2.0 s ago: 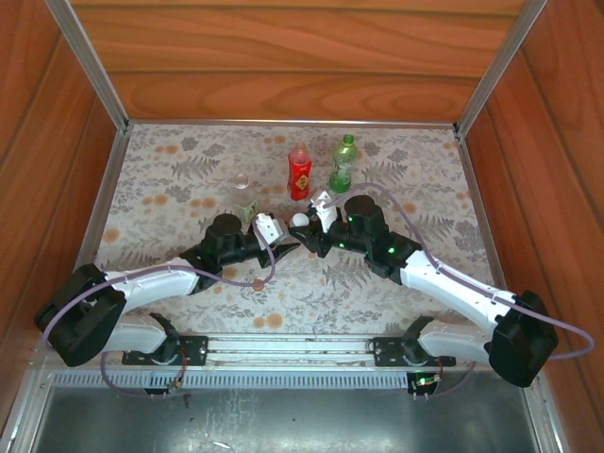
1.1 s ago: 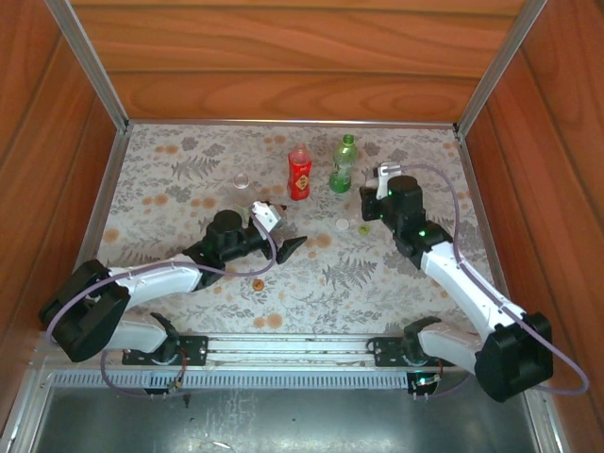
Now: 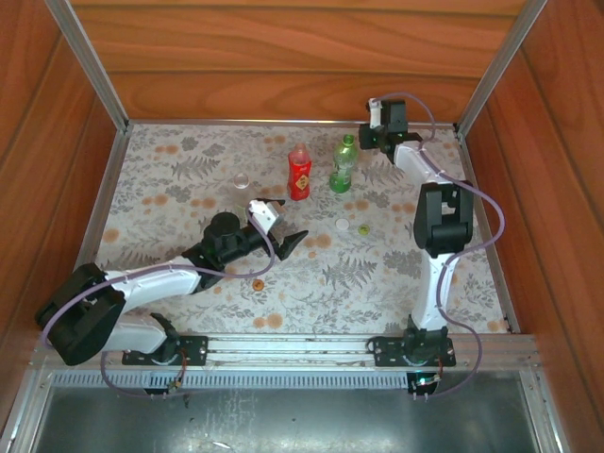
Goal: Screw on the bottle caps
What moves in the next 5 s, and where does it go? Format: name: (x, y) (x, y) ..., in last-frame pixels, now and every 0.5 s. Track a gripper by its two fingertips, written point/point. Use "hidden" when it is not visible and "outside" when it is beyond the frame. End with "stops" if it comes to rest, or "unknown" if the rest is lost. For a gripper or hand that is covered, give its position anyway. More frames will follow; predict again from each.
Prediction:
green plastic bottle: (343, 165) (343, 165) (343, 165) (343, 165) (343, 167) (337, 186) (324, 227) (319, 236) (317, 236) stops
robot's left gripper: (286, 203)/(307, 232) (284, 204)/(305, 233) (284, 204)/(305, 233) (285, 207)/(306, 235) (285, 207)/(306, 235) (286, 208)/(306, 236) (292, 214)/(310, 244) (303, 222)/(315, 251) (312, 223)/(322, 243) stops
robot's right gripper: (362, 132)/(373, 131) (359, 133)/(379, 129) (360, 124)/(386, 118) (341, 136)/(361, 129) (344, 137)/(352, 134) (343, 148)/(352, 143) (323, 207)/(330, 200) (306, 224)/(312, 216) (300, 222)/(307, 214) (306, 216)/(315, 209) (307, 216)/(315, 209)

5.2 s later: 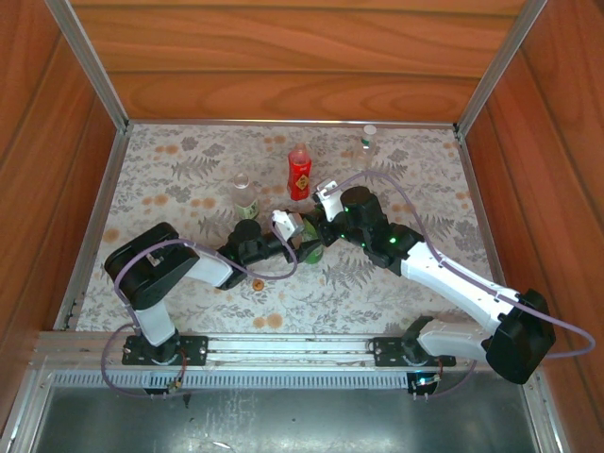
robot's right gripper: (306, 216)/(315, 209) (304, 220)/(321, 208) (334, 207)/(359, 199) (353, 225)/(369, 224) (357, 228)/(369, 228) stops

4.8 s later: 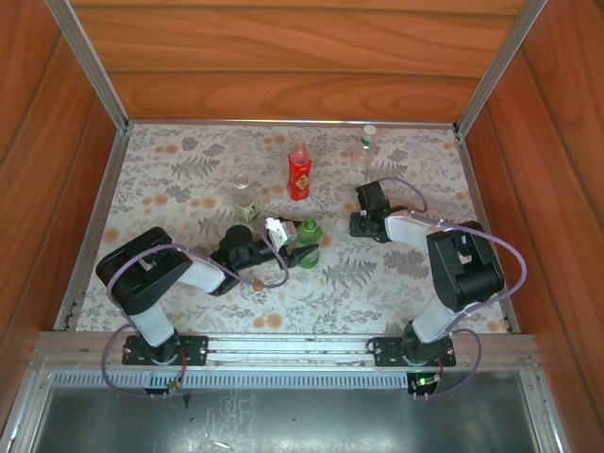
green plastic bottle: (309, 243) (309, 243) (309, 243) (310, 243) (311, 241) (311, 241) (304, 235) (297, 230) (292, 226) stops
green bottle cap: hidden hidden hidden hidden (338, 232) (327, 243) (329, 243) (331, 244) (333, 243) (336, 238) (336, 224)
robot's left gripper: (309, 226)/(318, 246) (309, 226)/(318, 246) (309, 225)/(318, 246) (310, 225)/(319, 245) (313, 222)/(321, 242) (312, 222)/(321, 242) (304, 224)/(314, 244) (298, 218)/(310, 238) (286, 204)/(302, 222) (275, 204)/(298, 229) (279, 215)/(303, 241)
robot's right gripper: (358, 225)/(368, 226) (357, 227)/(368, 228) (358, 227)/(368, 227) (354, 219)/(365, 218) (339, 211)/(351, 208) (334, 217)/(347, 214) (334, 230)/(345, 230) (332, 239)/(341, 239) (334, 244)/(339, 244) (338, 241)/(339, 241) (339, 224)/(339, 224)

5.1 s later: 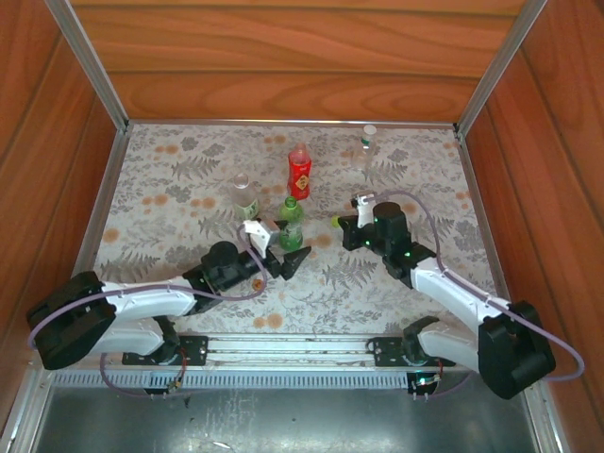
green bottle cap: (336, 221) (338, 219) (340, 217) (341, 216) (338, 213) (338, 227) (342, 253) hidden (327, 241) stops
robot's left gripper: (288, 222)/(310, 247) (327, 214)/(341, 224) (336, 209)/(344, 215) (340, 213)/(344, 216) (338, 210)/(341, 213) (340, 205)/(343, 209) (353, 222)/(356, 228) (354, 224)/(358, 232) (321, 227)/(334, 251) (295, 230)/(315, 255) (294, 229)/(314, 254)
robot's right gripper: (339, 221)/(339, 221) (342, 213)/(342, 213) (342, 217)/(342, 216) (343, 216)/(344, 216) (344, 219)/(355, 214) (354, 213)/(368, 217) (357, 212)/(361, 225) (362, 225)/(369, 239) (341, 233)/(349, 237) (330, 237)/(335, 239) (333, 242)/(333, 242)

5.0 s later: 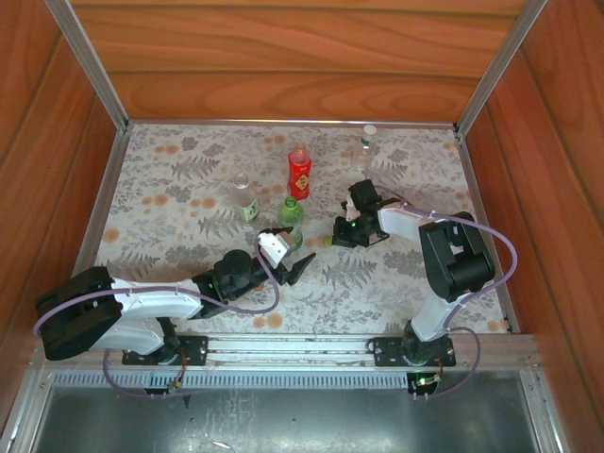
green bottle cap: (330, 241) (334, 234) (343, 215) (344, 212) (344, 211) (344, 210) (348, 207) (357, 214) (362, 223) (362, 226) (362, 228)
robot's left gripper: (294, 229)/(314, 254) (304, 223)/(328, 250) (330, 214)/(346, 224) (332, 201)/(342, 205) (339, 206)/(348, 210) (344, 209)/(346, 210) (344, 206)/(347, 208) (359, 212)/(361, 216) (365, 220)/(366, 224) (364, 223)/(365, 227) (364, 223)/(366, 231)
robot's right gripper: (333, 242)/(333, 242) (336, 236)/(336, 236) (347, 214)/(347, 214) (347, 213)/(347, 213) (346, 211)/(347, 211) (347, 212)/(347, 212) (356, 212)/(367, 214) (360, 206)/(362, 220) (362, 210)/(361, 219) (361, 215)/(361, 220) (360, 217)/(360, 220)

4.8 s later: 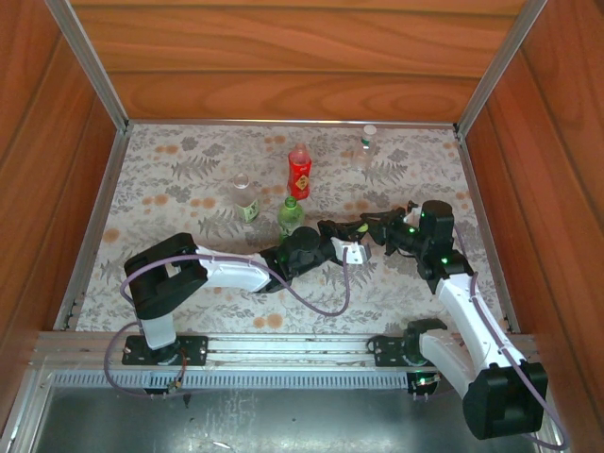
green bottle cap: (362, 228) (360, 228) (358, 228) (354, 231) (352, 241) hidden hidden hidden hidden hidden hidden
robot's left gripper: (365, 223)/(366, 230) (362, 221)/(366, 237) (353, 215)/(364, 245) (329, 231)/(344, 265) (325, 236)/(339, 270) (323, 235)/(338, 270) (300, 237)/(318, 271) (263, 221)/(288, 245) (277, 210)/(301, 234) (286, 204)/(305, 223) (291, 207)/(305, 222)
robot's right gripper: (360, 216)/(360, 220) (359, 217)/(360, 220) (357, 219)/(358, 222) (351, 223)/(352, 225) (350, 234)/(352, 236) (352, 233)/(356, 237) (358, 225)/(373, 236) (345, 228)/(368, 230) stops

